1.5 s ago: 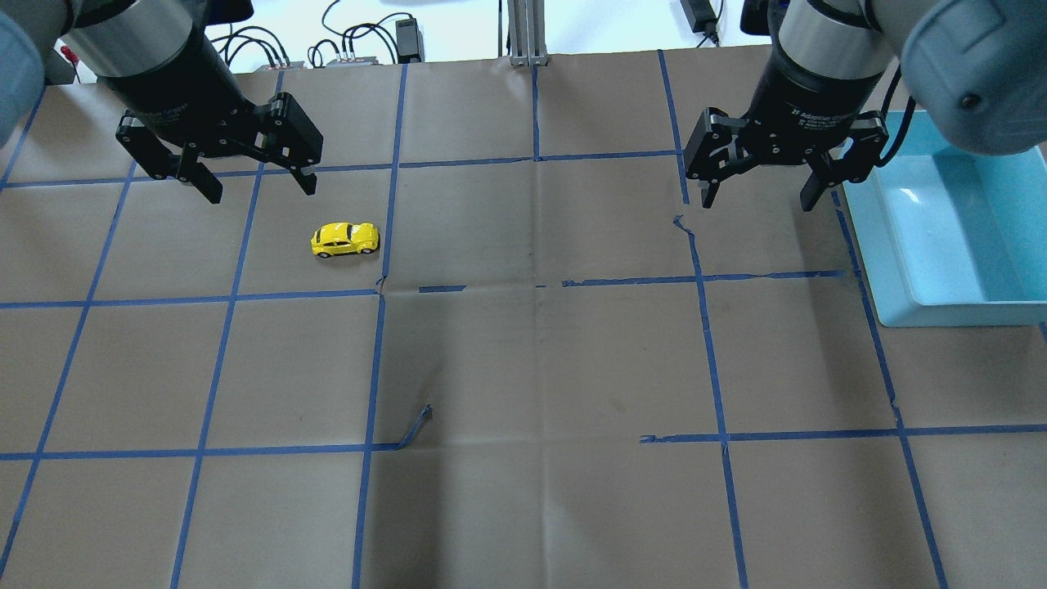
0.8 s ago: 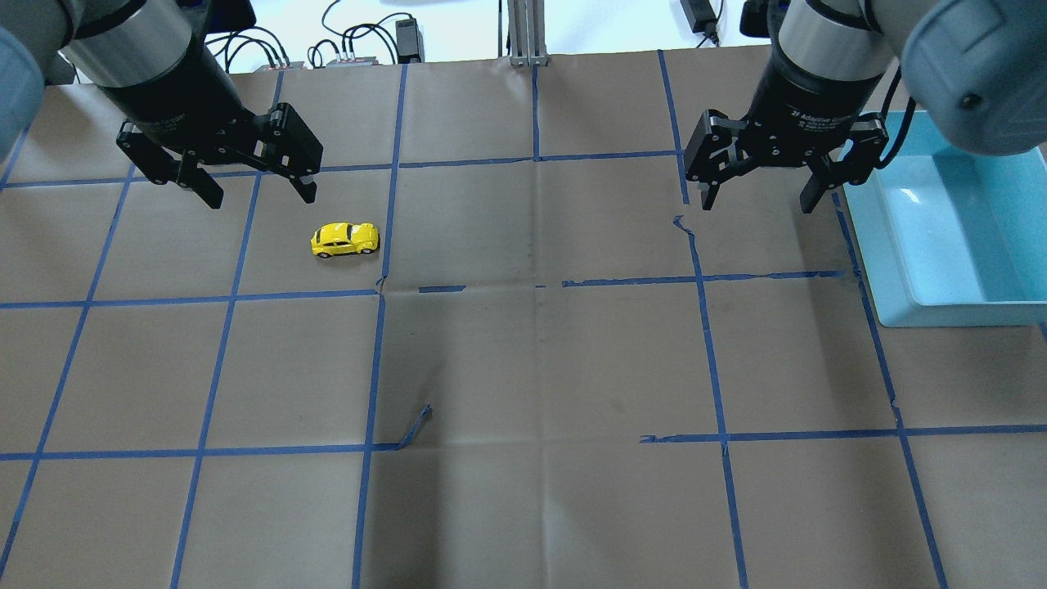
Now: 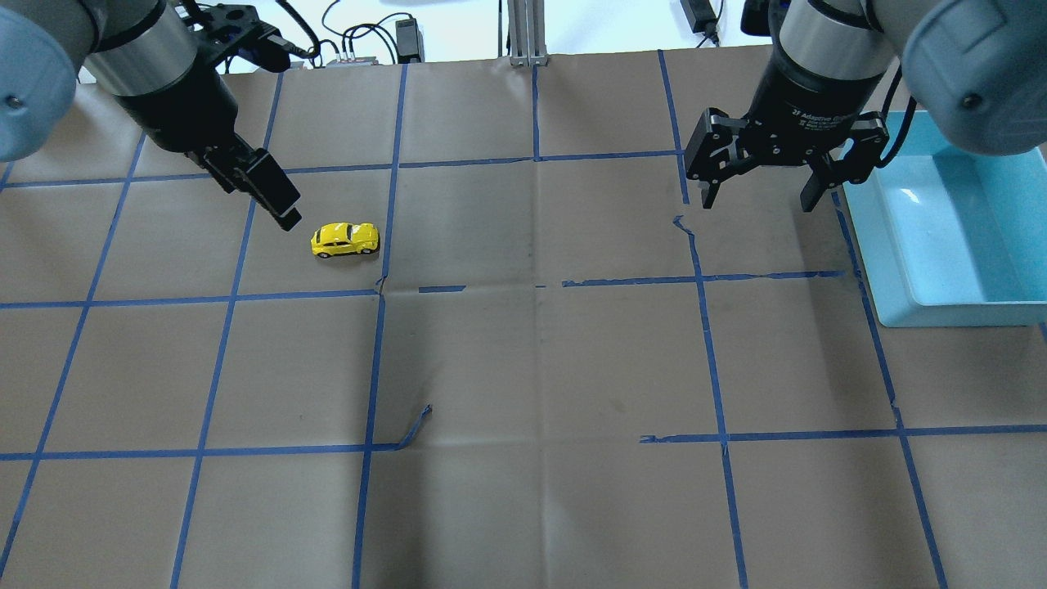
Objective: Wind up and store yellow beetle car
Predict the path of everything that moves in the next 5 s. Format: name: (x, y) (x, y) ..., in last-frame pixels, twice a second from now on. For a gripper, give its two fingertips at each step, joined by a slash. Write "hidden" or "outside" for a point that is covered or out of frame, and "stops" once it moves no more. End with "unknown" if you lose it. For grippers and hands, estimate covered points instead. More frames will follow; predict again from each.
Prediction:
robot's left gripper: (243, 189)/(290, 227) (298, 172)/(300, 224) (323, 184)/(321, 231) (331, 196)/(329, 240) (336, 212)/(334, 251) (338, 227)/(337, 250) stops

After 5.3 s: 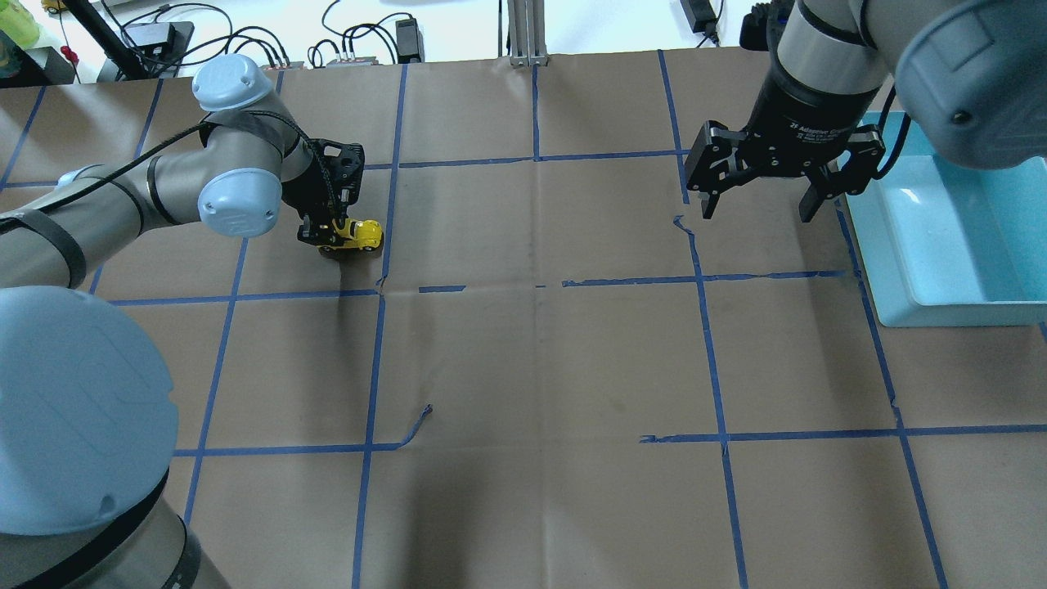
yellow beetle toy car: (348, 236) (342, 236) (335, 236) (324, 236) (312, 237) (305, 237) (337, 237) (434, 234) (547, 230) (606, 227) (608, 227)
robot's left gripper: (342, 221)/(338, 242) (339, 220)/(336, 241) (330, 221)/(327, 242) (321, 220)/(318, 241) (305, 224)/(301, 245) (297, 225)/(293, 247) (293, 205)/(287, 243) (276, 178)/(290, 223) (213, 163)/(278, 188) (204, 172)/(287, 170) (216, 175)/(299, 172)
robot's right gripper: (711, 211)/(800, 214) (711, 210)/(800, 212) (710, 206)/(800, 209) (710, 206)/(799, 210) (709, 207)/(798, 211) (708, 208)/(797, 212) (707, 209)/(797, 213) (707, 208)/(796, 212) (710, 199)/(800, 204) (713, 209)/(801, 199) (729, 235)/(783, 184)

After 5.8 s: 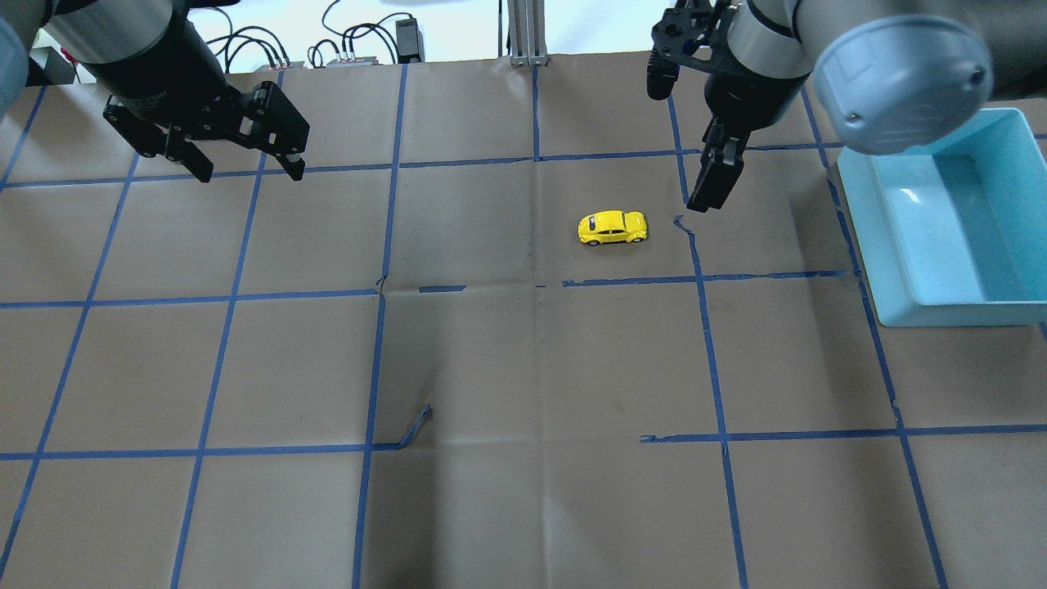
yellow beetle toy car: (612, 227) (612, 227) (612, 227) (612, 227) (612, 227) (612, 228) (615, 222) (627, 180) (725, 135) (885, 113) (937, 122)
robot's right gripper: (699, 208)/(713, 146) (641, 207)/(645, 154) (607, 224)/(606, 176) (598, 237)/(595, 191) (607, 239)/(604, 192) (610, 245)/(607, 199) (614, 240)/(613, 214) (625, 191)/(625, 167) (750, 132)/(753, 110) (881, 115)/(891, 96) (928, 116)/(948, 103)

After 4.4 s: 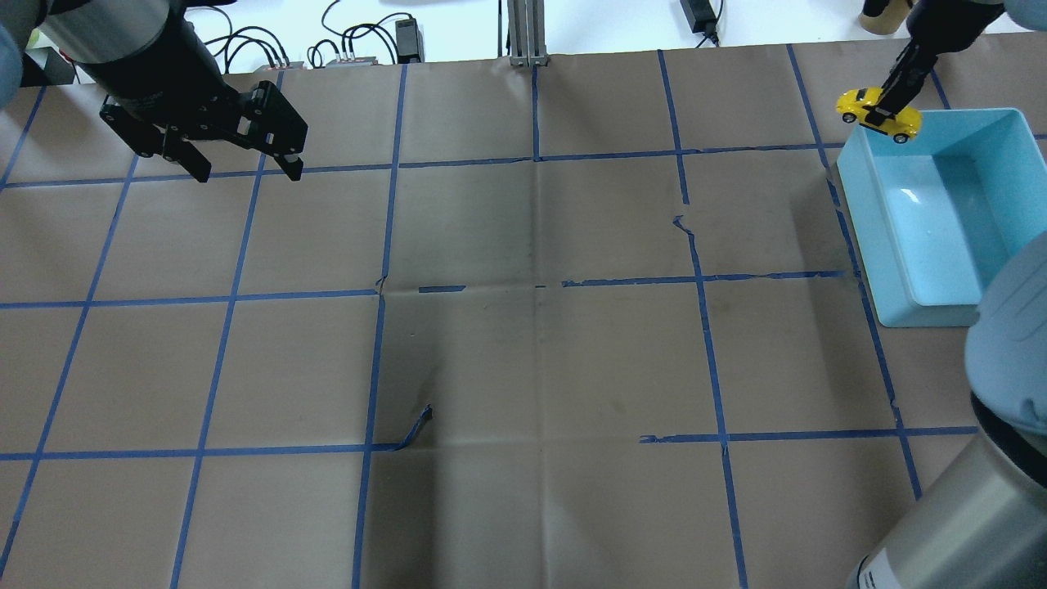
yellow beetle toy car: (879, 113) (931, 118) (970, 156) (947, 197) (944, 215) (941, 224) (936, 228) stops
robot's right gripper: (871, 117)/(880, 97) (922, 113)/(941, 99) (963, 146)/(990, 143) (937, 186)/(966, 189) (937, 209)/(965, 210) (938, 203)/(988, 203) (953, 146)/(1019, 144) (889, 100)/(963, 77) (788, 102)/(871, 75) (755, 108)/(848, 112) (703, 152)/(793, 156)

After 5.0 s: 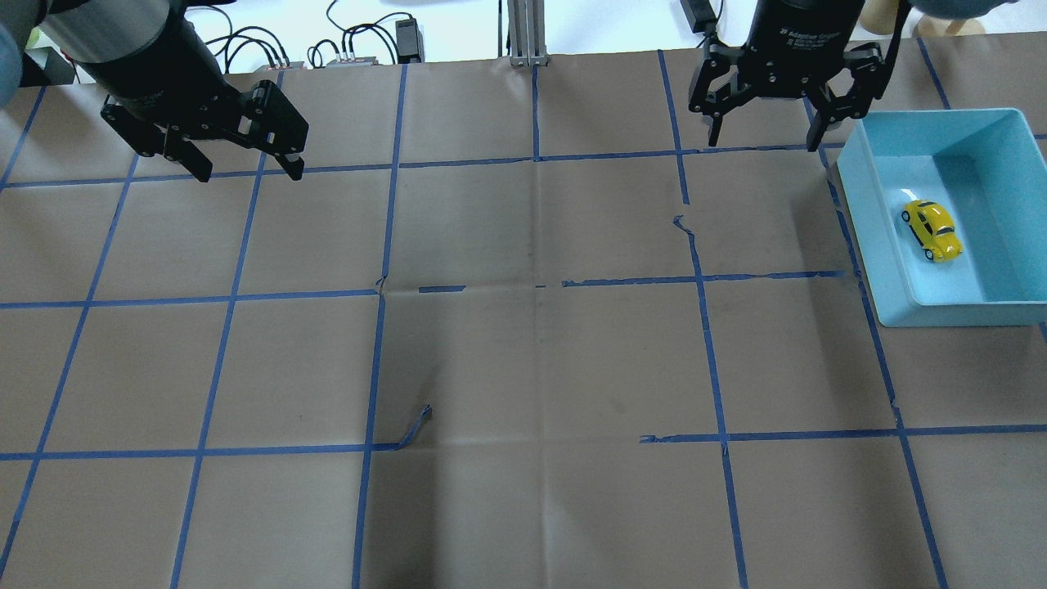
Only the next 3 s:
robot's right gripper: (703, 152)/(793, 156) (706, 160)/(796, 161) (712, 159)/(801, 155) (718, 160)/(807, 156) (712, 162)/(799, 159) (719, 158)/(808, 154) (731, 149)/(822, 145)

